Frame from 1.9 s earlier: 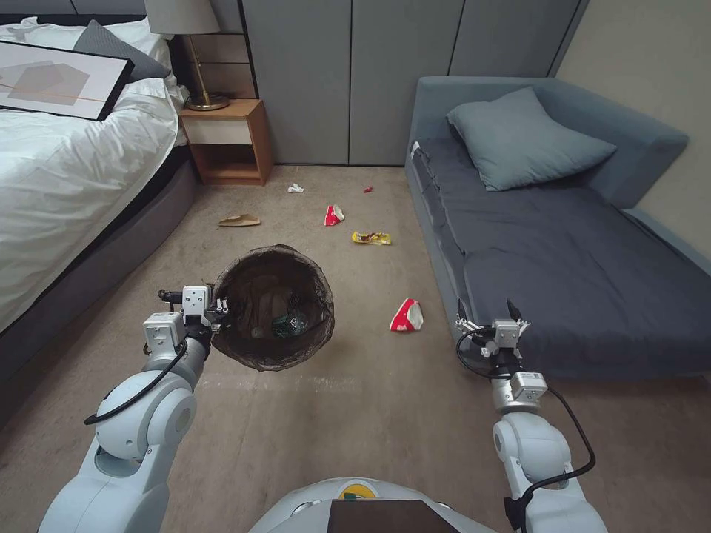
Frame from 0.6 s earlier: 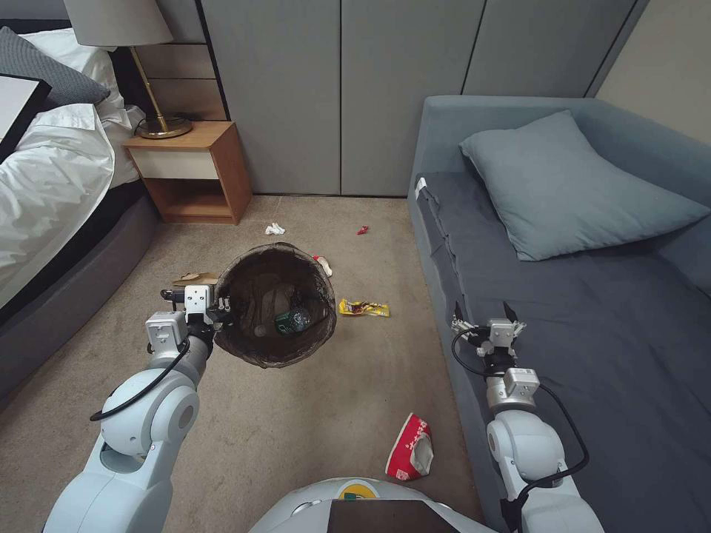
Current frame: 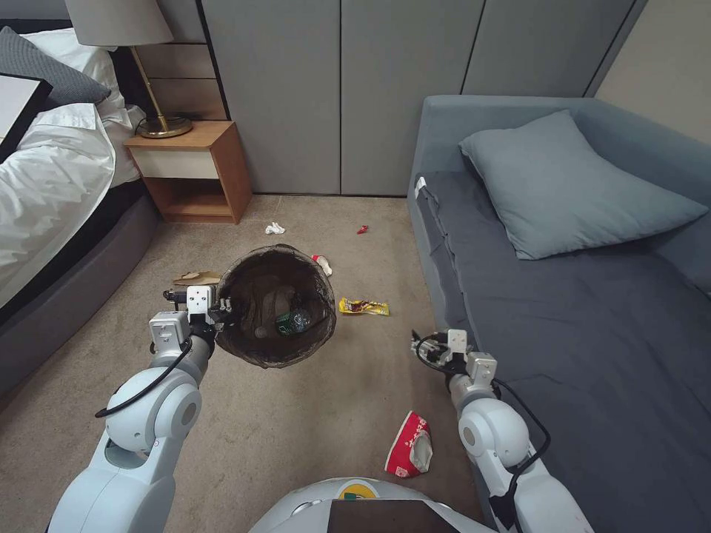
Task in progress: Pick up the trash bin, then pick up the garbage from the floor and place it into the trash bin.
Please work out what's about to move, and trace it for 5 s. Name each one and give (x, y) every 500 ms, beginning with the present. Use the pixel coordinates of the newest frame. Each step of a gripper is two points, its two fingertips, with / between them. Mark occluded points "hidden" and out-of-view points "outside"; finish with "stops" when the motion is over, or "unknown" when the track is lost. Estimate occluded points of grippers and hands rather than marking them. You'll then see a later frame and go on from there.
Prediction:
robot's right gripper: (448, 335)/(411, 332) (424, 357)/(390, 352) (434, 377)/(399, 370) (436, 394)/(401, 384) (436, 403)/(401, 393) (433, 417)/(398, 406) (435, 433)/(399, 422) (436, 440)/(400, 429) (427, 440)/(406, 433) (422, 437)/(412, 434) (419, 426)/(418, 426)

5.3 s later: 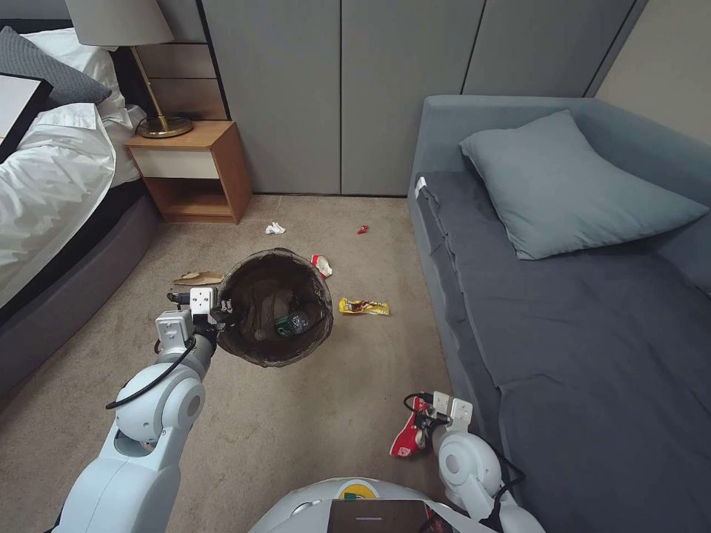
large crushed red paper cup: (412, 431) (433, 374) (448, 313) (434, 244) (373, 218) (309, 248) (282, 281) (272, 301) (273, 313) (270, 315) (266, 311)
robot's right gripper: (420, 415)/(419, 414) (435, 372)/(435, 372) (459, 292)/(458, 292) (448, 217)/(447, 217) (364, 189)/(363, 189) (294, 222)/(293, 223) (270, 252)/(269, 253) (267, 274)/(266, 275) (263, 282)/(258, 284) (276, 272)/(247, 283) (282, 245)/(238, 261)

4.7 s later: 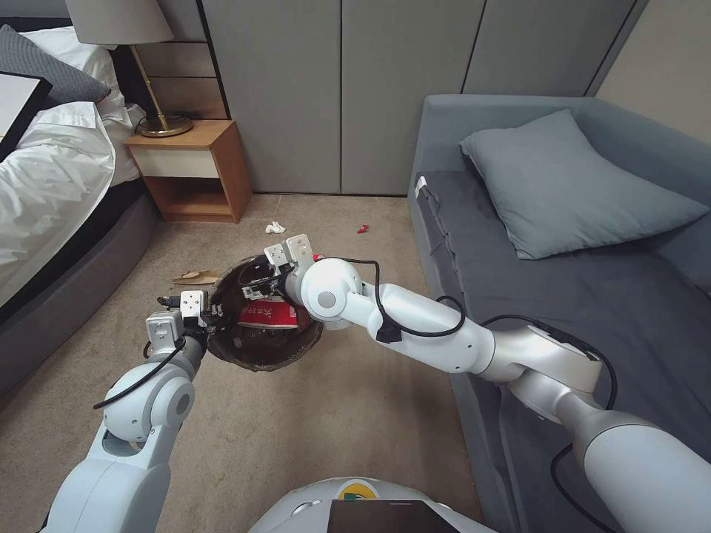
trash bin with black liner: (264, 312) (263, 309) (267, 312) (270, 315) (274, 317) stops
large crushed red paper cup: (268, 312) (265, 310) (269, 313) (273, 315) (277, 317) stops
yellow snack wrapper: hidden (364, 308) (364, 308) (364, 308) (364, 308) (365, 308) (370, 308) (373, 308) (374, 309) (376, 324) (379, 348)
robot's left gripper: (219, 293)/(220, 293) (217, 291)/(217, 291) (220, 290)/(221, 290) (224, 296)/(224, 296) (230, 299)/(230, 299) stops
robot's right gripper: (278, 270)/(241, 284) (339, 194)/(296, 205) (497, 189)/(448, 195) (543, 272)/(490, 268) (529, 321)/(479, 315) (535, 295)/(482, 290) (530, 296)/(478, 291) (531, 299)/(480, 293) stops

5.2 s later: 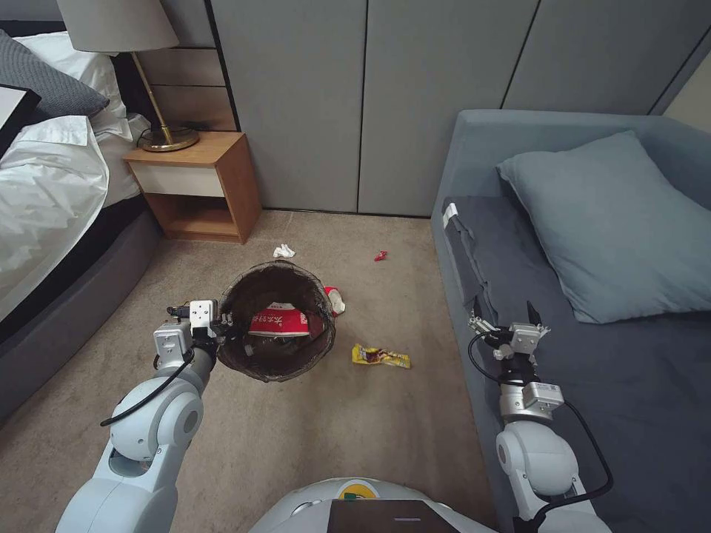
yellow snack wrapper: (380, 356) (383, 382) (383, 390) (383, 395) (383, 395) (383, 395) (383, 395) (383, 395) (383, 395) (383, 399) (382, 407)
robot's right gripper: (528, 302)/(477, 296) (528, 302)/(477, 296) (527, 292)/(476, 288) (507, 270)/(463, 276) (469, 291)/(435, 300) (447, 325)/(418, 336) (432, 339)/(405, 354) (426, 339)/(400, 357) (416, 348)/(392, 368) (406, 359)/(382, 380) (393, 358)/(370, 381)

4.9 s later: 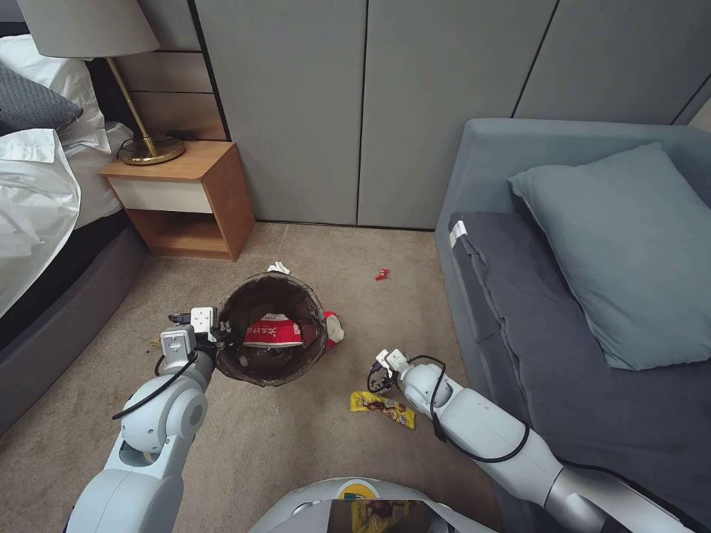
yellow snack wrapper: (382, 408) (382, 406) (381, 407) (379, 408) (380, 407) (390, 408) (392, 410) (399, 409) (403, 408) (404, 408) (406, 388)
robot's right gripper: (395, 358)/(372, 381) (395, 358)/(373, 383) (380, 365)/(358, 391) (360, 375)/(338, 402) (367, 397)/(344, 426) (388, 400)/(365, 428) (391, 404)/(369, 429) (394, 402)/(373, 427) (396, 391)/(383, 404) (389, 390)/(389, 390) (389, 372)/(389, 372)

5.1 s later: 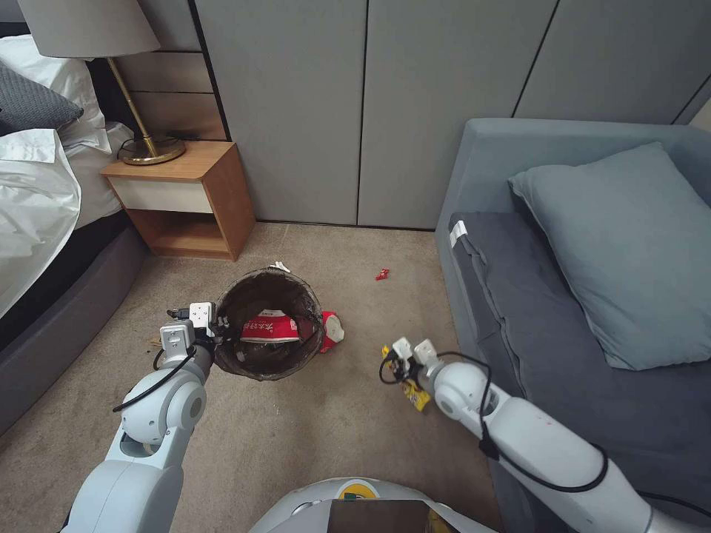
large crushed red paper cup: (269, 326) (269, 325) (270, 325) (268, 325) (265, 325) (263, 326) (264, 327) (264, 329) (265, 327) (267, 321) (272, 311)
yellow snack wrapper: (407, 379) (400, 301) (348, 250) (287, 261) (252, 302) (267, 313) (278, 312) (274, 312) (272, 328) (266, 344) (269, 336)
robot's left gripper: (224, 306)/(224, 306) (225, 303)/(225, 303) (227, 304)/(227, 304) (223, 305)/(223, 305) (221, 305)/(222, 305) (220, 305)/(220, 305) (221, 306)/(221, 306) (222, 308)/(222, 308) (222, 305)/(222, 305) (221, 301)/(222, 301) (222, 291)/(223, 291)
robot's right gripper: (390, 354)/(390, 354) (398, 278)/(398, 278) (350, 212)/(350, 213) (261, 228)/(261, 228) (226, 277)/(226, 277) (253, 286)/(253, 286) (259, 290)/(258, 290) (267, 282)/(245, 292) (277, 276)/(238, 294) (285, 264)/(244, 280) (366, 228)/(329, 236)

